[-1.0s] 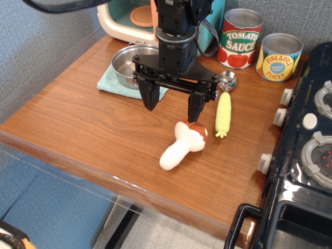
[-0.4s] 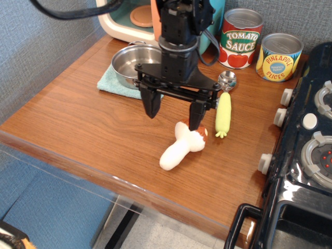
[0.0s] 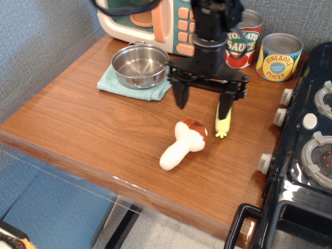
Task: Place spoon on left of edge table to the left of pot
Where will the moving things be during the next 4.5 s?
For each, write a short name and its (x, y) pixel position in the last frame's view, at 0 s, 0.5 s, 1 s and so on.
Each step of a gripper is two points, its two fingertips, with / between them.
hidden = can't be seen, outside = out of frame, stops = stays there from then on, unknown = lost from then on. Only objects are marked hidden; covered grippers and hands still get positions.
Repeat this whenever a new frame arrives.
spoon with yellow-green handle: (225, 105) (225, 105) (225, 105) (228, 98) (239, 64) (151, 64) (63, 63) (68, 80) (70, 91) (71, 91)
black robot gripper: (182, 108)/(222, 119) (201, 110)/(239, 115) (214, 113)/(242, 116) (218, 106)/(237, 108) (227, 72)/(250, 71) (141, 69)/(161, 72) (56, 66)/(72, 73) (59, 84)/(75, 90) (58, 92)/(80, 98) (48, 61)/(79, 70)

